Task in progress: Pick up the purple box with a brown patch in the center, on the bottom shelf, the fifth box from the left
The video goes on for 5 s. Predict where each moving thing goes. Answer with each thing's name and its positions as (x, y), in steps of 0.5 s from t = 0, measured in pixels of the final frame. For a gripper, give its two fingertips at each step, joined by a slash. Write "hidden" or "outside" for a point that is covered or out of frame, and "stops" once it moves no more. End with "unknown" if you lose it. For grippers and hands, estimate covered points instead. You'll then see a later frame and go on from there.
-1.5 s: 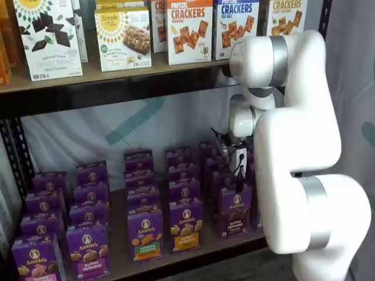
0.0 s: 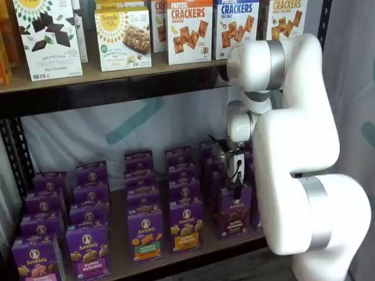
purple chocolate Bunny Grahams box: (234, 212) (234, 212) (234, 212) (234, 212) (234, 212) (234, 212) (234, 212) (235, 215) (235, 223) (237, 233) (238, 240)
white gripper with black fingers: (237, 199)/(231, 184) (238, 202)/(231, 188) (240, 206)/(233, 192) (239, 206)/(234, 194) (237, 205)/(234, 197) (237, 204)/(234, 198) (236, 203)/(234, 197) (238, 206)/(235, 199) (237, 213)/(235, 206) (240, 224)/(237, 216) (242, 230)/(239, 222)

